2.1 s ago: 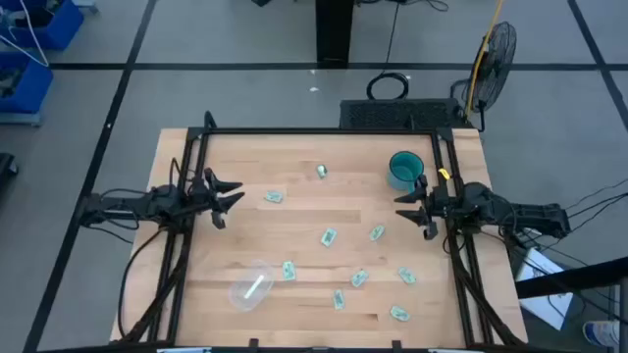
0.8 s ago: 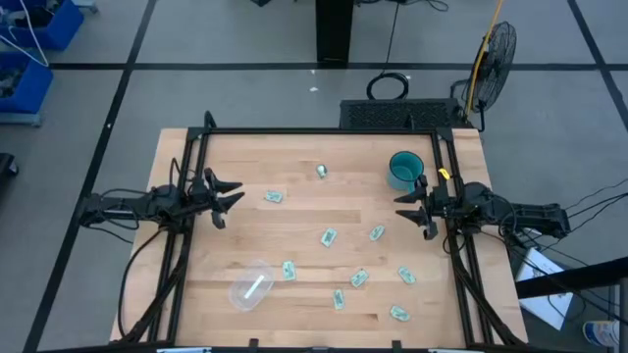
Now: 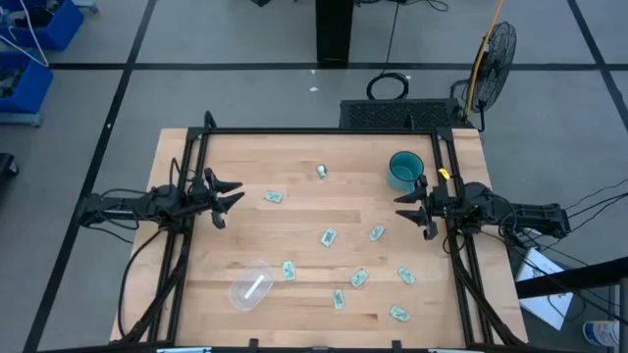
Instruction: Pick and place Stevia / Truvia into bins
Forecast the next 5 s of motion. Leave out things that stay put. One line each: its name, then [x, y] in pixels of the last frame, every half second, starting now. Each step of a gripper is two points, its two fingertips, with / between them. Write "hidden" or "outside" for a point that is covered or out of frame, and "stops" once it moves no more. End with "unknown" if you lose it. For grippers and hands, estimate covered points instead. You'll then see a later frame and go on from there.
green and white sweetener packet: [274, 197] [274, 197] [274, 197] [274, 197] [274, 197] [274, 197] [274, 197] [274, 197] hidden hidden [257, 278]
robot's left gripper: [243, 186]/[245, 194] [243, 186]/[245, 194] [241, 180]/[244, 188] [231, 165]/[236, 173] [251, 184]/[255, 192] [273, 192]/[275, 201] [276, 196]/[278, 205] [278, 199]/[278, 200] [258, 265]/[258, 265] [258, 275]/[257, 278] [274, 239]/[273, 247]
robot's right gripper: [395, 212]/[394, 202] [395, 212]/[394, 202] [395, 212]/[394, 203] [393, 223]/[391, 213] [395, 220]/[392, 210] [395, 216]/[392, 206] [394, 216]/[392, 206] [396, 214]/[394, 204] [396, 215]/[393, 204] [397, 214]/[394, 203] [388, 198]/[389, 188]

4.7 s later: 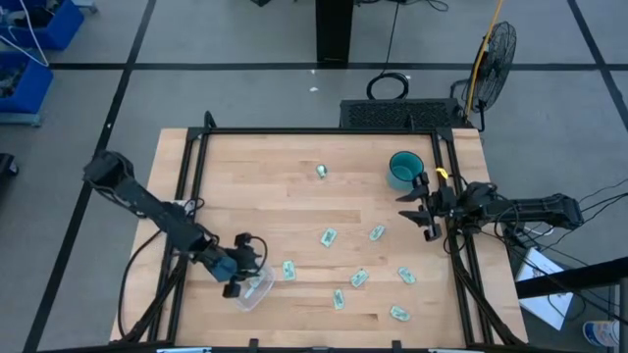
crumpled green and white sweetener packet: [322, 171] [322, 171] [322, 171] [322, 171] [322, 171] [322, 171] [322, 171] hidden hidden hidden [257, 276]
robot's left gripper: [260, 270]/[259, 276] [279, 212]/[279, 220] [297, 191]/[298, 198] [319, 180]/[321, 189] [320, 163]/[328, 178] [318, 161]/[327, 172] [316, 170]/[323, 178] [318, 173]/[318, 174] [277, 220]/[277, 221] [249, 271]/[250, 275] [255, 269]/[256, 274]
robot's right gripper: [397, 211]/[395, 200] [376, 201]/[377, 191] [346, 216]/[348, 205] [343, 214]/[346, 204] [344, 215]/[346, 204] [345, 219]/[346, 208] stops

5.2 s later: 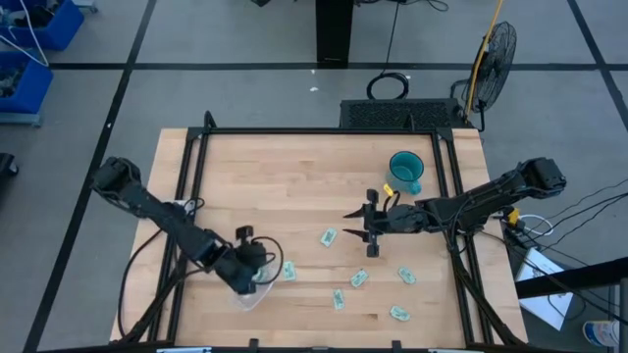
robot's left gripper: [266, 258]/[266, 263] [278, 231]/[278, 238] [283, 223]/[284, 236] [286, 224]/[287, 236] [288, 220]/[289, 232] stops
robot's right gripper: [342, 228]/[342, 217] [363, 231]/[365, 221] [376, 243]/[378, 234] [379, 236]/[380, 227] [370, 239]/[371, 230] [372, 238]/[373, 230] [369, 235]/[369, 234] [368, 237]/[368, 231] [367, 237]/[368, 227] [368, 231]/[369, 226] [354, 228]/[354, 228]

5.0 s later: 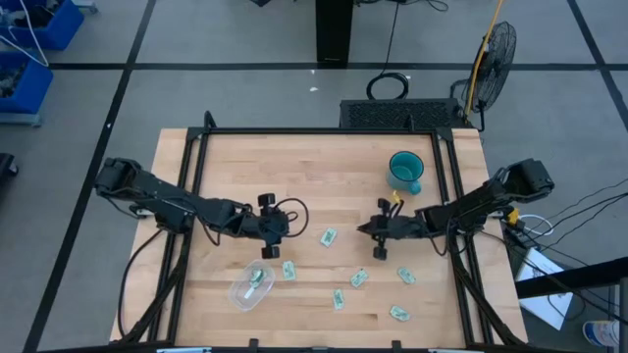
robot's left gripper: [288, 218]/[289, 231] [278, 192]/[282, 205] [271, 183]/[275, 196] [271, 183]/[275, 196] [270, 184]/[275, 196] [275, 209]/[275, 222] [284, 222]/[283, 235] [291, 251]/[286, 262] [293, 255]/[289, 266] [289, 257]/[285, 268] [291, 259]/[289, 264]
robot's right gripper: [354, 228]/[354, 228] [301, 247]/[301, 246] [254, 266]/[254, 265] [257, 277]/[256, 274] [256, 279]/[254, 270] [301, 275]/[299, 267] [339, 252]/[339, 245] [361, 230]/[363, 223] [358, 230]/[360, 224] stops

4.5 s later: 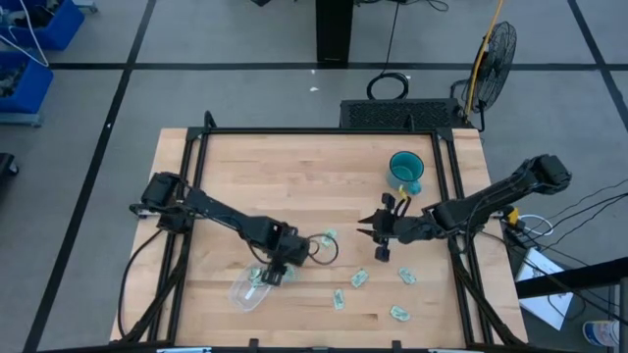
green and white sweetener packet: [289, 272] [279, 276] [270, 280] [263, 283] stops
green and white sweetener packet: [329, 236] [329, 236] [329, 236] [329, 236] [329, 236] [329, 236] [329, 236] [329, 232] [330, 226] stops
robot's left gripper: [289, 257]/[285, 268] [291, 259]/[289, 264] [276, 260]/[276, 261] [249, 272]/[248, 279] [275, 247]/[272, 258] [315, 242]/[312, 251] [324, 235]/[322, 244] [322, 232]/[322, 232] [317, 230]/[317, 232] [325, 227]/[323, 237] [326, 225]/[325, 231]

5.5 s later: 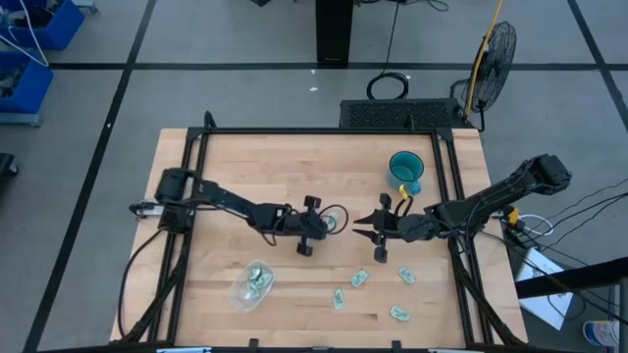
green and white sweetener packet: [329, 223] [272, 255] [250, 277] [249, 283] [248, 291] [247, 295] stops
green and white sweetener packet: [406, 276] [406, 276] [406, 276] [406, 276] [406, 276] hidden hidden hidden hidden [392, 289] [390, 290]
robot's left gripper: [326, 225]/[326, 225] [269, 259]/[269, 259] [234, 299]/[234, 299] [238, 292]/[237, 297] [261, 260]/[260, 267] [267, 247]/[266, 254] [270, 237]/[270, 244] [272, 232]/[272, 239] stops
robot's right gripper: [352, 228]/[353, 222] [352, 229]/[353, 222] [352, 229]/[353, 222] [352, 229]/[353, 222] [354, 238]/[354, 232] [396, 270]/[398, 265] [408, 281]/[413, 274] [402, 281]/[406, 274] [399, 286]/[402, 278] [397, 281]/[398, 276] [392, 279]/[392, 279]

